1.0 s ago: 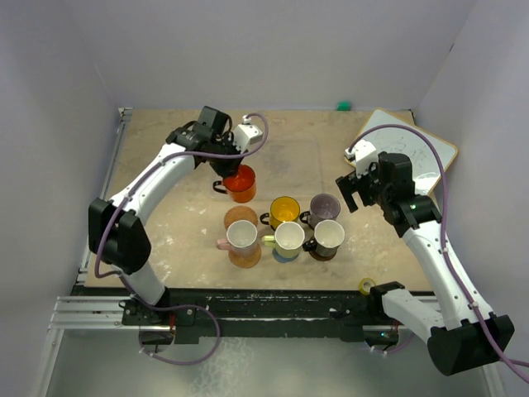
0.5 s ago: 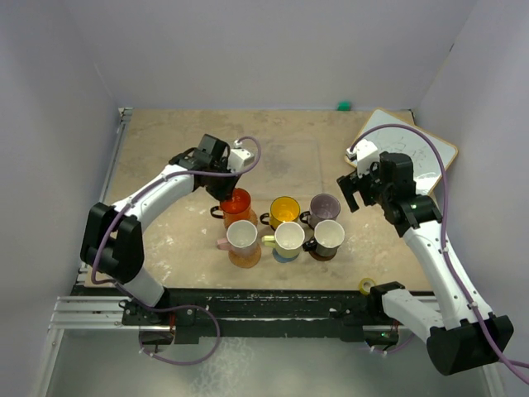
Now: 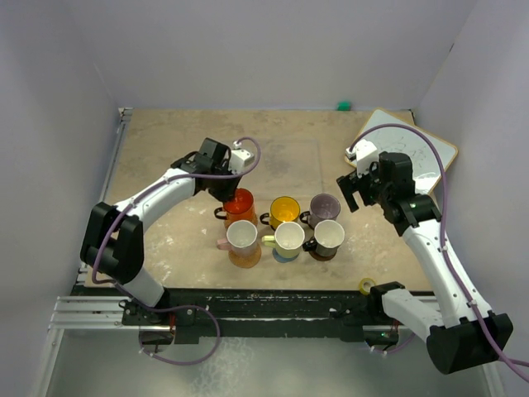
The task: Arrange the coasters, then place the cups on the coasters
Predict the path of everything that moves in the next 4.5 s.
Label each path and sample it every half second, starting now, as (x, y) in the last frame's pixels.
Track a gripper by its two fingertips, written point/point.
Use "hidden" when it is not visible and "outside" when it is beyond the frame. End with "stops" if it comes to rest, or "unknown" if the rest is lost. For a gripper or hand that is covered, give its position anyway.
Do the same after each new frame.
robot's left gripper: (233, 198)/(234, 199) (233, 205)/(234, 206) (234, 207)/(235, 208) (234, 206)/(237, 209) (228, 195)/(239, 205) (176, 155)/(205, 168) (142, 136)/(178, 143) (134, 146)/(172, 150) (134, 152)/(172, 156) (131, 154)/(169, 157)
robot's right gripper: (347, 194)/(375, 177) (347, 194)/(375, 177) (347, 194)/(375, 177) (347, 194)/(375, 177) (347, 194)/(375, 177) (353, 188)/(382, 176) (349, 163)/(379, 153) (363, 168)/(398, 161) (369, 176)/(404, 168) (369, 176)/(404, 167)

